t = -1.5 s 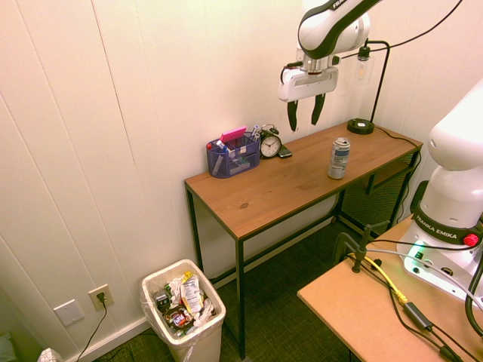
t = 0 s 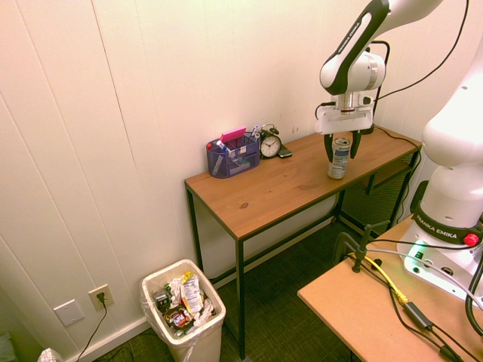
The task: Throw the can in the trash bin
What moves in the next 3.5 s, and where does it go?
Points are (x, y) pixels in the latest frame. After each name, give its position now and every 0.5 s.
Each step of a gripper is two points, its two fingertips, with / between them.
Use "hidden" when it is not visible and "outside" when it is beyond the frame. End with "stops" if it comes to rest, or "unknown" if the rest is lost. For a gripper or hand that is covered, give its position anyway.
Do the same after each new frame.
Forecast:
silver and blue drink can: (339, 158) (337, 158) (336, 158) (328, 153) (302, 140) (248, 163) (195, 186) (166, 198)
robot gripper: (331, 162)/(352, 159) (327, 164)/(348, 161) (327, 165)/(345, 163) (322, 159)/(336, 157) (296, 147)/(310, 145) (242, 171)/(258, 167) (189, 196)/(206, 189) (160, 209)/(178, 201)

